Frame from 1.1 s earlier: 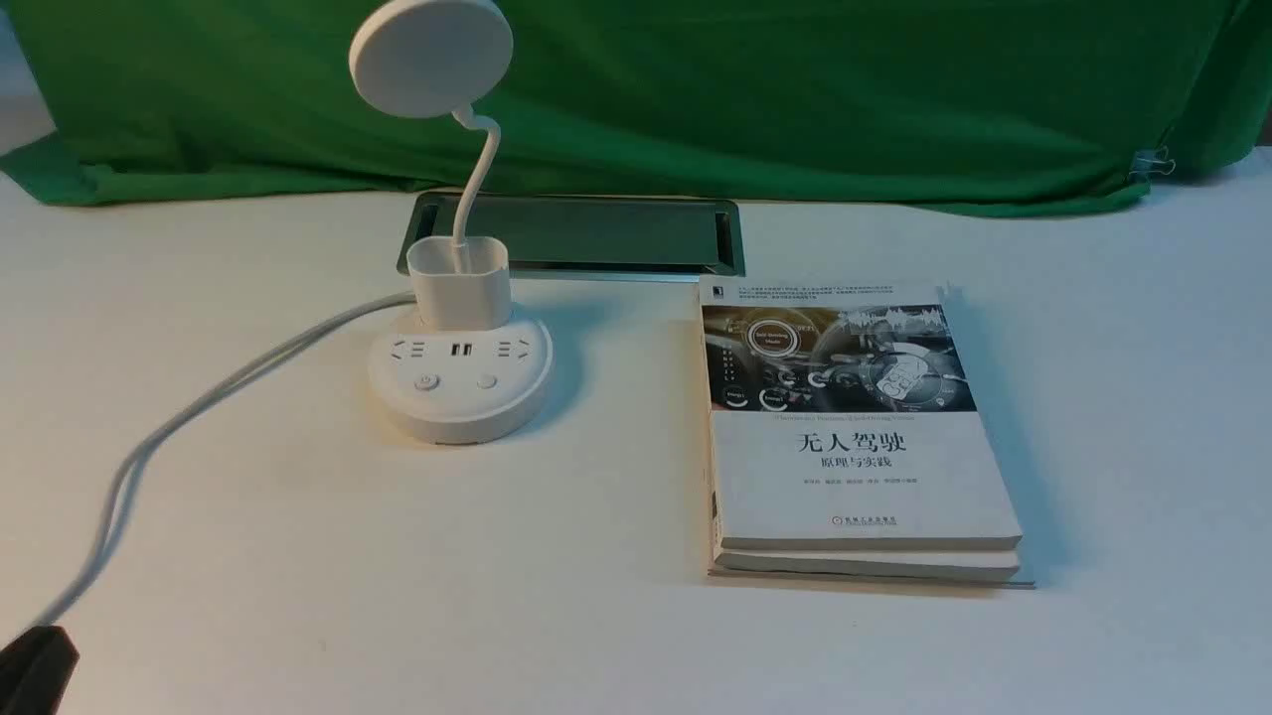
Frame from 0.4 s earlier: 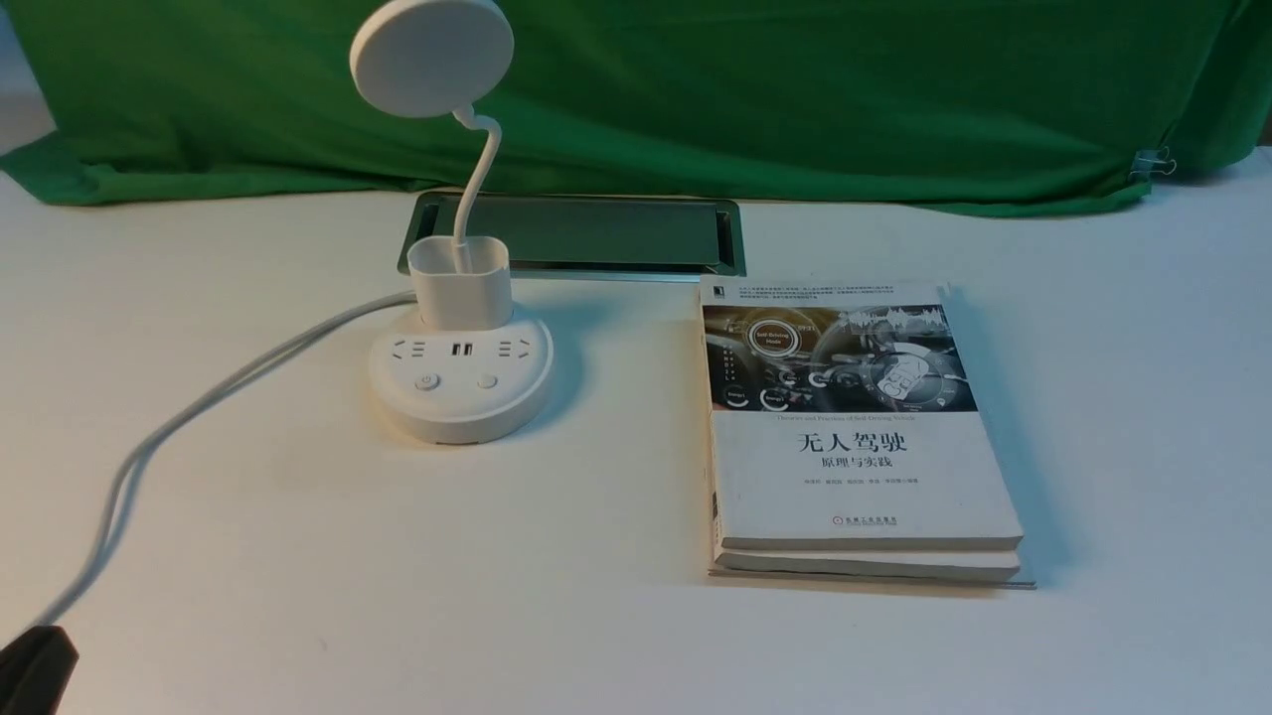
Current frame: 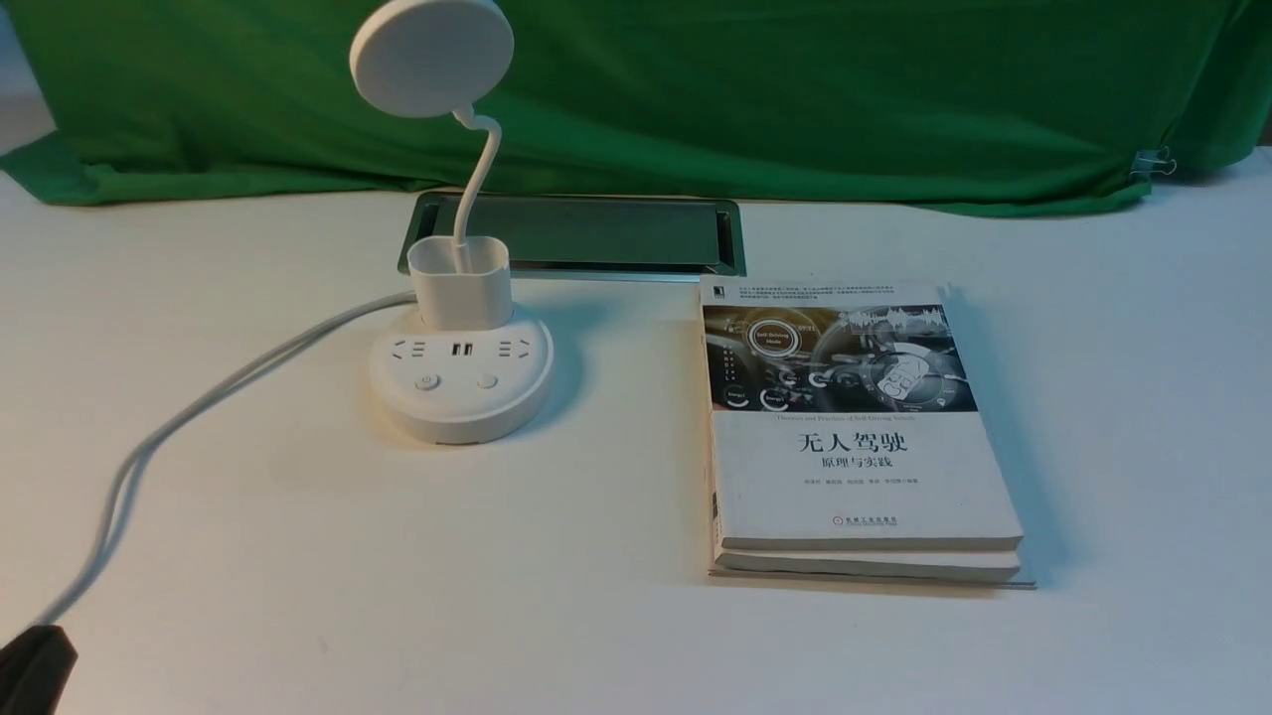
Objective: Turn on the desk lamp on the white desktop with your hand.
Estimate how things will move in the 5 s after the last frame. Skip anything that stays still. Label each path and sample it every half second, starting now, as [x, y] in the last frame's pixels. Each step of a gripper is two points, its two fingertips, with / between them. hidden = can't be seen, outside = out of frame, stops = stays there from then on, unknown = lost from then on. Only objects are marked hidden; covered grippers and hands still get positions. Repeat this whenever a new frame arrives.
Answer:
robot's left gripper: [45, 636]/[45, 636] outside outside [337, 439]/[337, 439] [473, 367]/[473, 367] [491, 353]/[491, 353] [490, 365]/[490, 365] [491, 361]/[491, 361] [465, 450]/[465, 450] [275, 360]/[275, 360] [225, 488]/[226, 488]

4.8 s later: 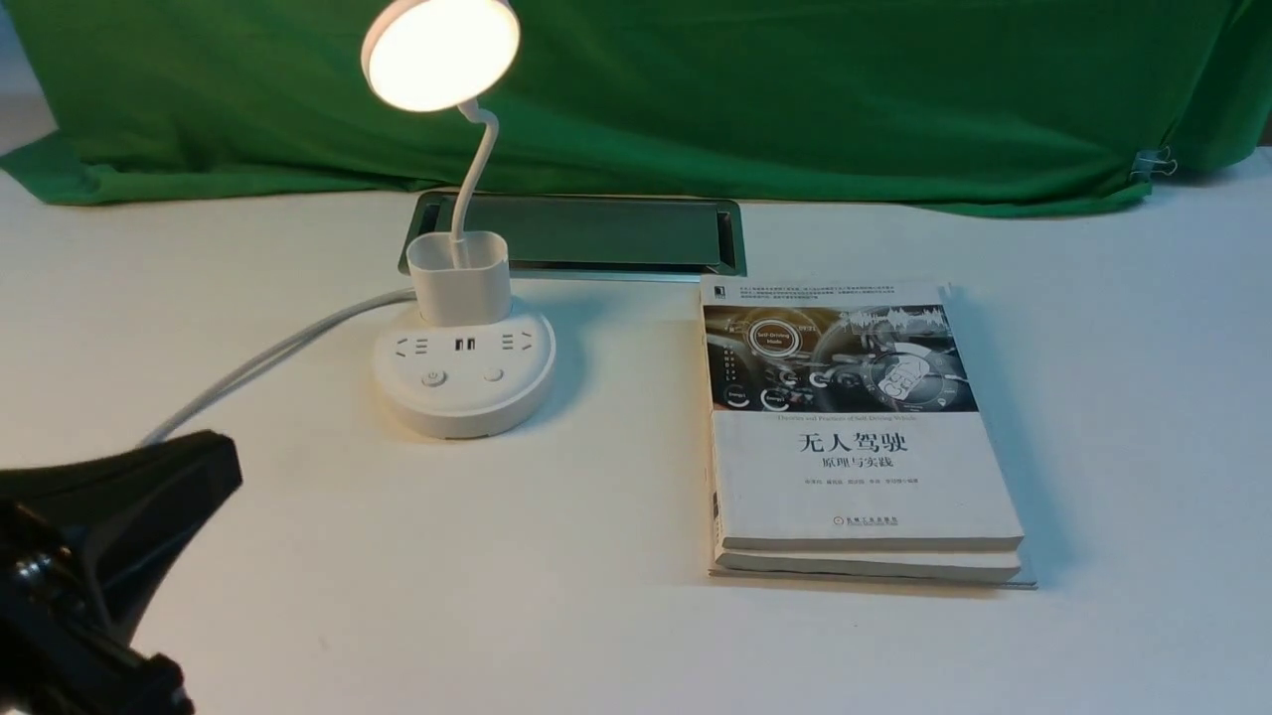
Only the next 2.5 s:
robot's left gripper: [225, 455]/[226, 455] [1, 438]/[1, 438] [10, 619]/[10, 619] [20, 637]/[20, 637] stops

